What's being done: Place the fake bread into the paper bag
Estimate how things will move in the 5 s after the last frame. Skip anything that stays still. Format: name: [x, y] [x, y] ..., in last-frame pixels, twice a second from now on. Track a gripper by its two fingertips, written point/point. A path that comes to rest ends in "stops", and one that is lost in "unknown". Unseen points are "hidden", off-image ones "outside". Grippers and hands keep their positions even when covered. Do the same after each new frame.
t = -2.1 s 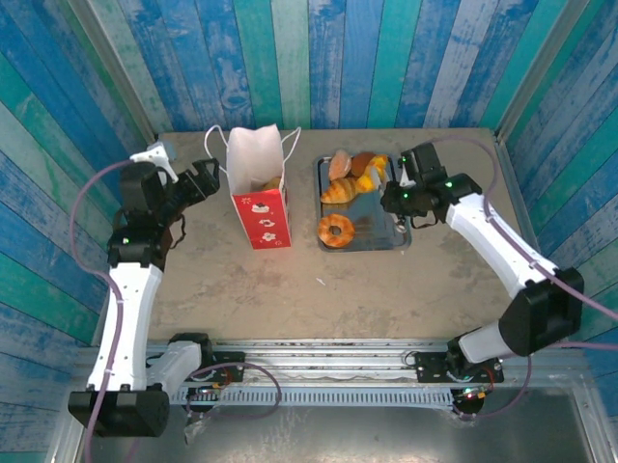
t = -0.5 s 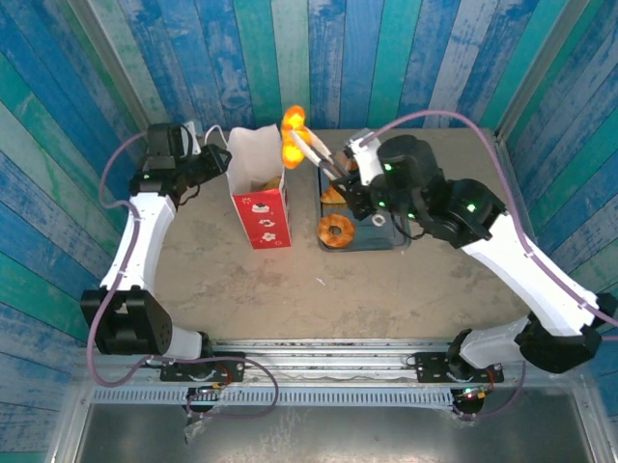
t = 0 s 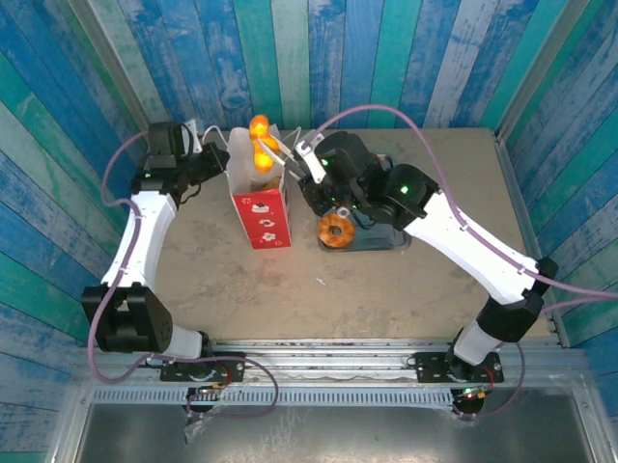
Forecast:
yellow twisted bread: [262, 144] [255, 159] [251, 168] [261, 178] stops
robot's left gripper: [226, 157]/[229, 155] [227, 155]/[228, 154] [227, 155]/[228, 154] [227, 155]/[228, 154] [215, 156]/[232, 148] [193, 156]/[223, 144] [193, 191]/[221, 179] [203, 214]/[228, 201] stops
robot's right gripper: [300, 183]/[310, 176] [289, 190]/[298, 182] [282, 200]/[295, 188] [280, 197]/[296, 183] [284, 189]/[300, 175] [338, 172]/[358, 163] [383, 209]/[402, 207] [374, 238]/[390, 236] [361, 238]/[378, 234] [357, 236]/[373, 232] [353, 240]/[367, 235]

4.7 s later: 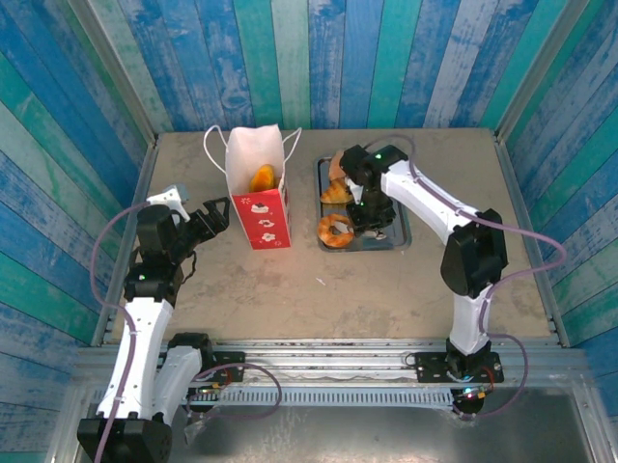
ring-shaped bread: [335, 231] [333, 231] [342, 216] [350, 201] [359, 185] [341, 150] [306, 131] [260, 123] [256, 132] [254, 142] [252, 153]
robot's left gripper: [202, 212]/[227, 200] [200, 213]/[226, 201] [195, 202]/[221, 188] [198, 188]/[222, 170] [219, 188]/[239, 173] [221, 179]/[234, 171] [225, 173]/[230, 169] stops
robot's right gripper: [356, 235]/[372, 231] [354, 241]/[367, 236] [361, 229]/[371, 225] [379, 220]/[389, 216] [390, 214]/[400, 209] [386, 189]/[397, 184] [343, 167]/[354, 160] [302, 160]/[312, 152] [292, 165]/[302, 157] [289, 175]/[299, 165] [288, 178]/[302, 165]

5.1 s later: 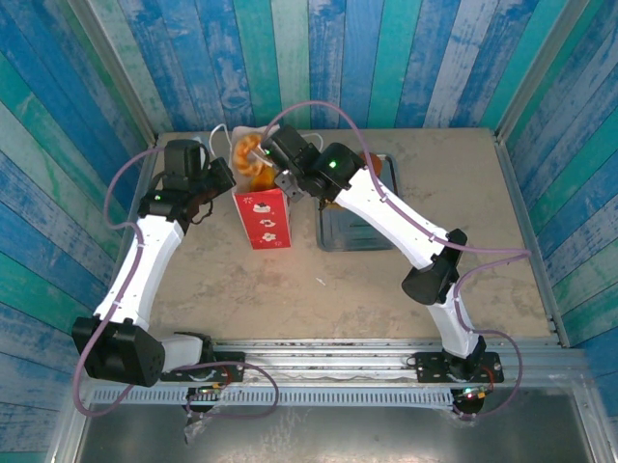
ring-shaped bread: [252, 155] [261, 160] [269, 164] [270, 160] [270, 166] [267, 175] hidden hidden hidden hidden hidden
robot's left gripper: [229, 172]/[230, 171] [229, 171]/[230, 171] [230, 171]/[231, 171] [231, 171]/[232, 171] [232, 172]/[233, 171] [233, 171]/[234, 171] [233, 171]/[234, 171] [233, 172]/[235, 171] [218, 169]/[242, 159] [187, 192]/[219, 181] [181, 209]/[213, 198]
robot's right gripper: [288, 178]/[302, 165] [300, 185]/[312, 169] [309, 173]/[315, 156] [302, 170]/[303, 153] [308, 169]/[304, 152] [302, 173]/[294, 157] [304, 181]/[300, 159] [315, 172]/[319, 153] [364, 152]/[381, 137] [394, 192]/[410, 187] [386, 210]/[397, 199]

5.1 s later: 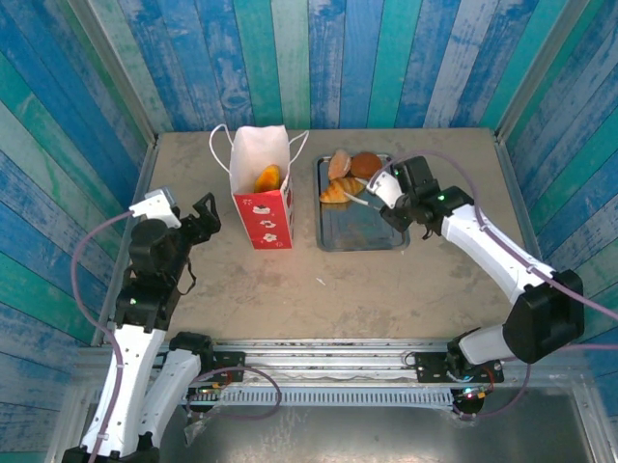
croissant: [343, 190] [343, 190] [343, 190] [343, 190] [345, 183] [344, 161] [306, 150] [268, 140] [249, 136] [259, 144] [262, 160]
robot's left gripper: [179, 207]/[211, 196] [175, 200]/[208, 187] [174, 199]/[207, 186] [173, 199]/[206, 185] [172, 199]/[205, 185] [181, 188]/[212, 174] [200, 186]/[225, 169] [221, 186]/[238, 172] [226, 188]/[237, 180] stops
robot's right gripper: [385, 213]/[395, 200] [373, 209]/[378, 194] [373, 206]/[377, 188] [373, 204]/[376, 188] [375, 200]/[377, 187] [391, 184]/[397, 172] [379, 159]/[391, 148] [311, 160]/[319, 149] [300, 170]/[306, 159] [314, 170]/[320, 157] [316, 173]/[323, 152]

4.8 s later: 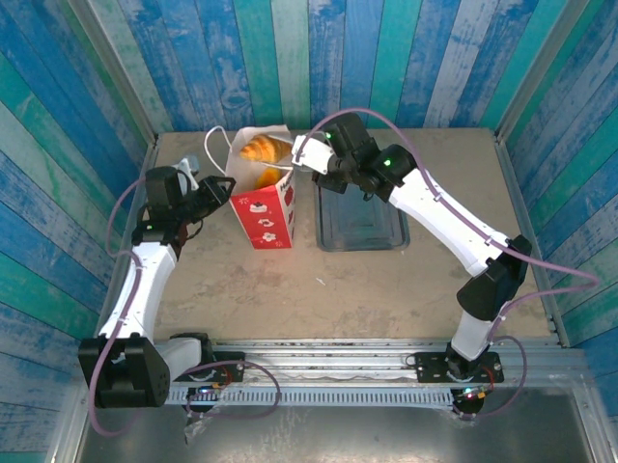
croissant: [265, 149] [259, 176] stops
robot's left gripper: [225, 188]/[234, 181] [225, 189]/[234, 182] [220, 186]/[235, 175] [203, 186]/[228, 171] [192, 192]/[219, 179] [197, 203]/[223, 190] stops
robot's right gripper: [316, 172]/[322, 154] [314, 174]/[321, 153] [313, 164]/[323, 143] [370, 140]/[389, 126] [376, 171]/[390, 167] [356, 176]/[369, 174] [351, 169]/[366, 165] [348, 173]/[365, 168] [345, 178]/[362, 173] [342, 180]/[358, 175] [343, 181]/[357, 176]

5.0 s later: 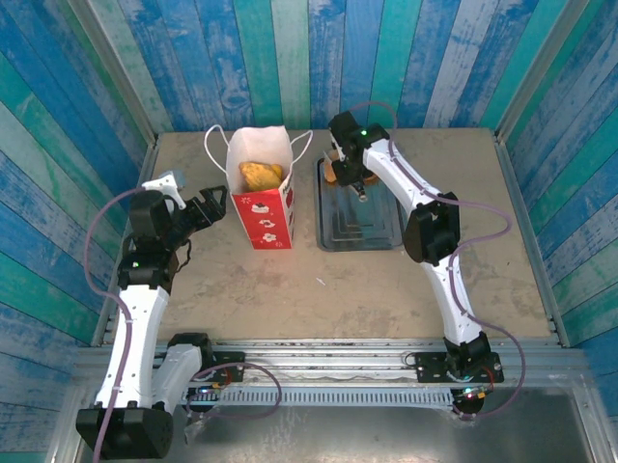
robot's left gripper: [198, 200]/[224, 189] [197, 200]/[224, 188] [195, 197]/[222, 186] [195, 196]/[222, 185] [197, 196]/[225, 186] [197, 196]/[225, 186] [197, 196]/[225, 186] [197, 196]/[225, 187] [197, 197]/[225, 188] [195, 196]/[223, 185] [203, 190]/[226, 174]
robot's right gripper: [343, 181]/[356, 176] [346, 180]/[358, 175] [351, 169]/[365, 165] [349, 181]/[365, 180] [339, 182]/[357, 181] [329, 179]/[347, 176] [331, 181]/[349, 177] [331, 185]/[348, 181] [334, 189]/[346, 186] [340, 186]/[351, 183] [361, 184]/[372, 181]

